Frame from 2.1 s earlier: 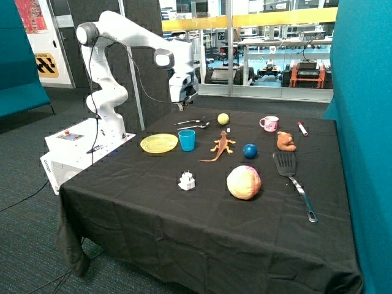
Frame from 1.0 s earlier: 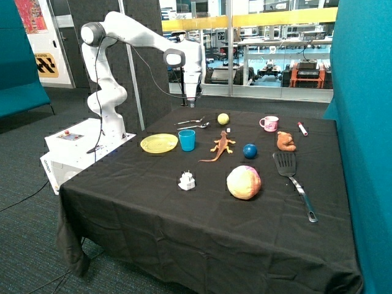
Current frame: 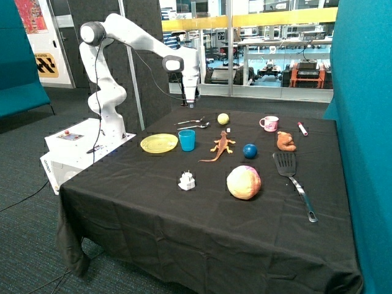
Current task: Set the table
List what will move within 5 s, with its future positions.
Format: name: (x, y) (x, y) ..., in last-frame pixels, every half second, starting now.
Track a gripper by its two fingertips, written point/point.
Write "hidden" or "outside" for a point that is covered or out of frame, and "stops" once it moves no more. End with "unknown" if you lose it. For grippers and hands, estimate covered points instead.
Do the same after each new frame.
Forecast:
gripper: (193, 107)/(193, 105) (192, 110)/(192, 107) (191, 114)/(192, 111) (193, 117)/(193, 114) (194, 121)/(194, 117) (196, 124)/(196, 120) (196, 127)/(197, 124) stops

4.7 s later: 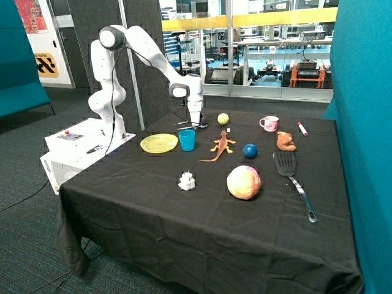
metal spoon: (194, 126) (194, 126) (194, 127) (194, 126) (194, 123) (195, 121) (195, 117) (193, 113) (191, 108) (186, 104) (179, 104)
gripper: (197, 129)/(197, 126) (197, 129)/(197, 127) (197, 130)/(197, 128) (196, 129)/(196, 129) (196, 129)/(196, 128) (197, 124)/(197, 124) (197, 119)/(197, 119) (196, 114)/(196, 114) (193, 109)/(193, 109) (188, 105)/(188, 104) (181, 104)/(181, 104)

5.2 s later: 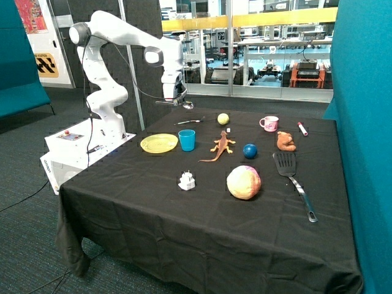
metal spoon: (176, 104) (167, 107) (159, 112) (154, 119) (145, 125) (140, 128) (140, 133) (138, 139) (136, 145) (134, 150) (135, 152)
gripper: (178, 105)/(178, 105) (168, 108)/(168, 108) (160, 113)/(161, 113) (154, 122)/(154, 122) (146, 126)/(147, 126) (141, 130)/(141, 130) (140, 135)/(140, 135) (138, 140)/(138, 140) (137, 146)/(137, 146) (134, 151)/(134, 150) (134, 153)/(134, 153)

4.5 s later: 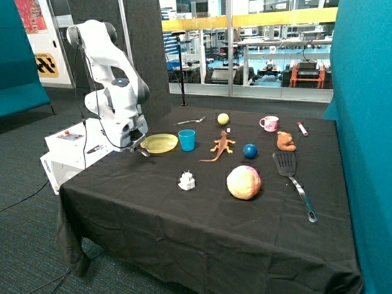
metal spoon: (134, 150) (135, 152) (137, 154) (136, 156) (135, 157) (136, 158) (139, 158) (140, 158) (140, 158) stops
gripper: (134, 151)/(134, 150) (134, 153)/(134, 153) (138, 155)/(138, 155) (137, 157)/(137, 156) (135, 158)/(135, 158) (136, 159)/(137, 159) (139, 159)/(139, 159) (140, 158)/(140, 158) (140, 158)/(140, 157) (140, 157)/(141, 157) (141, 153)/(144, 150)

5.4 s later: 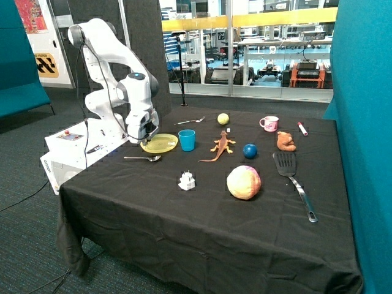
gripper: (147, 144)/(149, 142) (155, 132)/(157, 130) (162, 123)/(163, 120) (169, 115)/(170, 112) (176, 107)/(176, 105) (182, 102)/(181, 100) (185, 99)/(184, 97) (184, 102)/(183, 100) (184, 107)/(182, 104) (186, 111)/(185, 108) (188, 113)/(186, 110)

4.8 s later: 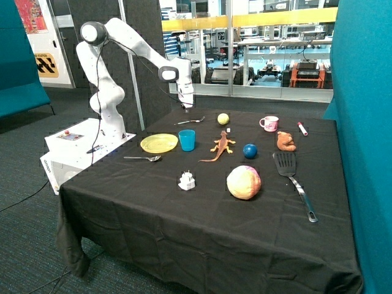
gripper: (188, 112)/(186, 110) (189, 113)/(187, 111) (191, 114)/(189, 112) (192, 116)/(190, 113) (192, 119)/(190, 116) (193, 121)/(191, 118) (195, 123)/(194, 119) stops

